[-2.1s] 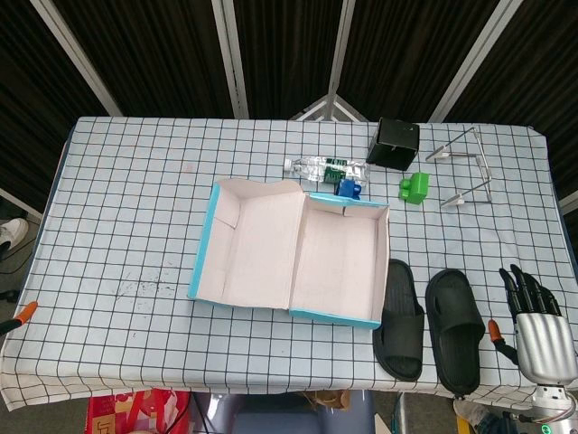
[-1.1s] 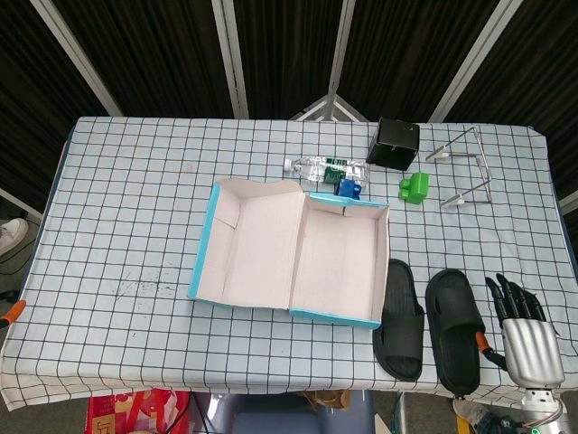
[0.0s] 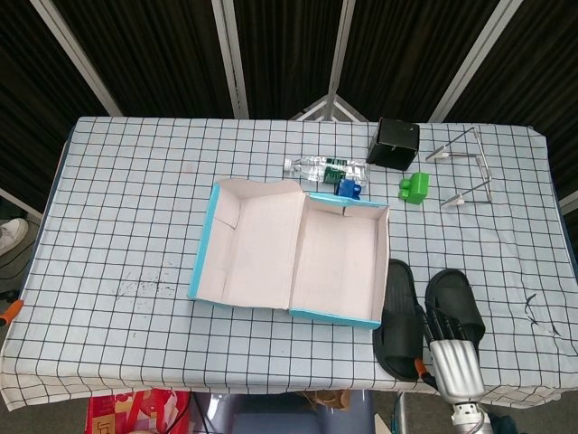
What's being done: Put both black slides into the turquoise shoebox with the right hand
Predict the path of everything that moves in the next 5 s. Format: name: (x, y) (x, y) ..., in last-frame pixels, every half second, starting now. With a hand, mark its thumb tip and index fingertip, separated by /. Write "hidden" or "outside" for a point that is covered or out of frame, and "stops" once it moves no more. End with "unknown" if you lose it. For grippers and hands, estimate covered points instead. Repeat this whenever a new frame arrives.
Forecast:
black slide sandal: (397, 321) (397, 321) (397, 321) (397, 321) (398, 321) (398, 320) (398, 322) (398, 316) (409, 296) (395, 275) (359, 259)
right robot hand: (418, 361)/(419, 308) (411, 363)/(409, 313) (405, 362)/(400, 310) (405, 359)/(398, 307) (406, 359)/(396, 308) (407, 358)/(394, 311) (406, 359)/(392, 314) (405, 353)/(393, 307) (416, 335)/(407, 287) (403, 310)/(398, 260) (370, 284)/(371, 234)

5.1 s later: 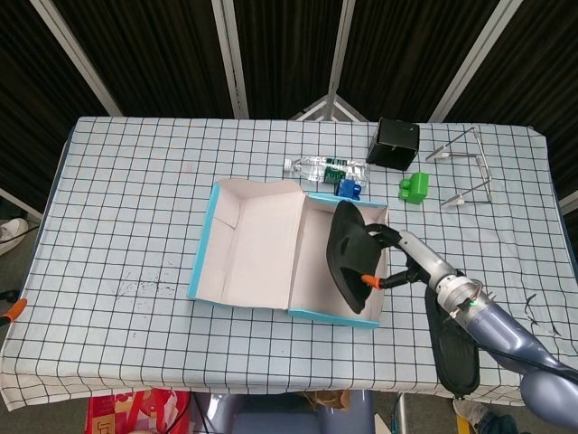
black slide sandal: (352, 256) (344, 244) (334, 246) (322, 248) (315, 246) (316, 246) (317, 248) (318, 251) (316, 254) stops
right robot hand: (364, 278)/(366, 229) (355, 263)/(355, 220) (344, 263)/(346, 223) (332, 264)/(333, 225) (325, 263)/(325, 224) (324, 262)/(325, 224) (326, 266)/(327, 228) (327, 273)/(328, 234) (323, 280)/(325, 241) (322, 286)/(325, 246) (321, 290)/(323, 251)

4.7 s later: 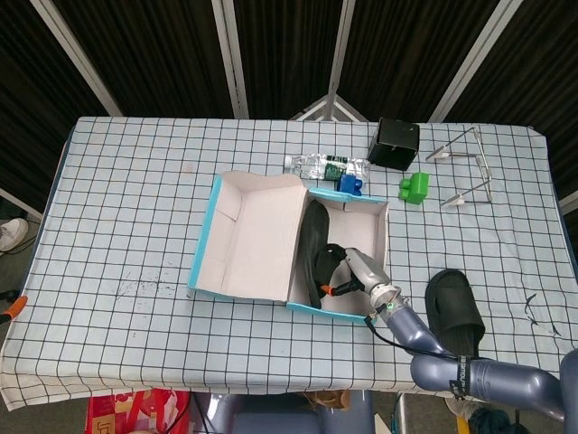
black slide sandal: (317, 255) (318, 256) (315, 258) (304, 262) stops
turquoise shoebox: (292, 246) (293, 246) (292, 248) (279, 255) (275, 259) stops
left robot hand: (24, 298)/(0, 251) (24, 298)/(0, 251) (25, 298)/(0, 251) (25, 298)/(0, 251) (25, 298)/(0, 251) (25, 298)/(0, 251) (25, 298)/(0, 251) (23, 298)/(0, 251) (19, 296)/(0, 249) (18, 291)/(0, 244) (16, 289)/(0, 242)
right robot hand: (322, 288)/(323, 248) (321, 291)/(323, 253) (318, 294)/(321, 255) (311, 298)/(310, 256) (310, 296)/(306, 248) (313, 301)/(305, 247) (319, 298)/(312, 243) (348, 278)/(344, 219) (433, 289)/(433, 231) (449, 317)/(447, 260) (462, 325)/(451, 270)

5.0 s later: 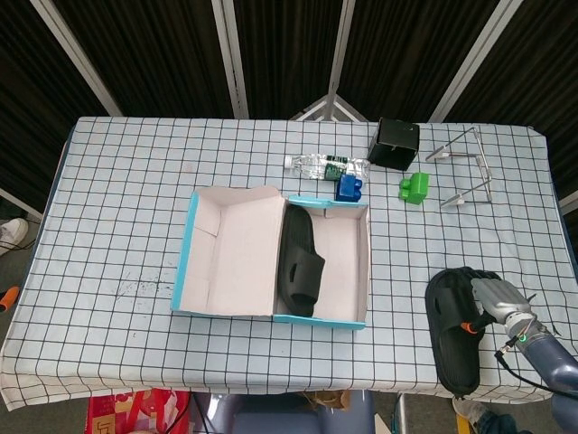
black slide sandal: (454, 331) (454, 331) (454, 331) (454, 331) (455, 331) (454, 332) (453, 333) (452, 335) (452, 334) (452, 329) (441, 310)
right robot hand: (462, 325)/(451, 270) (477, 328)/(458, 273) (464, 332)/(449, 279) (462, 327)/(446, 277) (463, 326)/(447, 277) (466, 328)/(448, 279) (463, 326)/(445, 280) (460, 325)/(444, 280) (459, 322)/(443, 278) (459, 317)/(443, 272) (450, 300)/(433, 256)

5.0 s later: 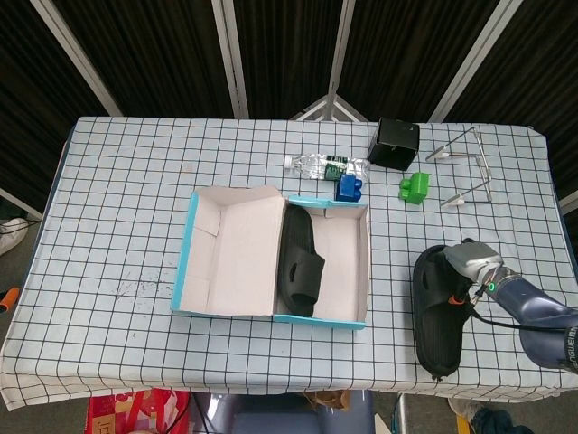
black slide sandal: (441, 310) (399, 268) (353, 240) (340, 238) (341, 247) (341, 256) (340, 262) (340, 265) (340, 269) (340, 273) (337, 272)
turquoise shoebox: (275, 258) (275, 258) (275, 258) (275, 258) (275, 258) (275, 258) (275, 260) (276, 263) (276, 265) (276, 269) (274, 269)
left robot hand: (16, 290)/(0, 243) (18, 290)/(0, 243) (20, 285)/(0, 238) (32, 279)/(0, 232) stops
right robot hand: (450, 300)/(433, 256) (415, 262)/(414, 213) (371, 239)/(372, 188) (358, 239)/(358, 188) (358, 247)/(357, 199) (357, 256)/(355, 210) (354, 263)/(352, 219) (352, 266)/(350, 224) (352, 269)/(350, 229) (352, 274)/(350, 233) (349, 272)/(345, 230)

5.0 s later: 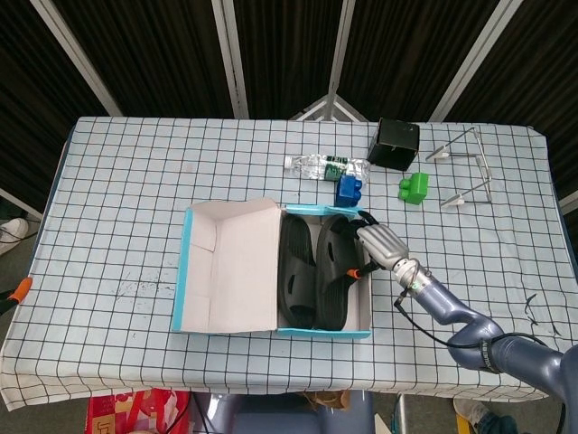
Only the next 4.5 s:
left robot hand: (30, 279)/(0, 232) (30, 279)/(0, 232) (28, 280)/(0, 233) (25, 280)/(0, 233) (23, 279)/(0, 232) (22, 279)/(0, 232) (22, 280)/(0, 233) (26, 284)/(0, 237) (26, 288)/(0, 241) (23, 291)/(0, 244)
right robot hand: (349, 272)/(345, 230) (349, 273)/(331, 226) (344, 259)/(328, 216) (333, 246)/(322, 219) (318, 246)/(310, 228) (314, 251)/(308, 233) (329, 253)/(321, 232) (380, 255)/(368, 228) (445, 272)/(435, 236) (498, 294)/(494, 252)

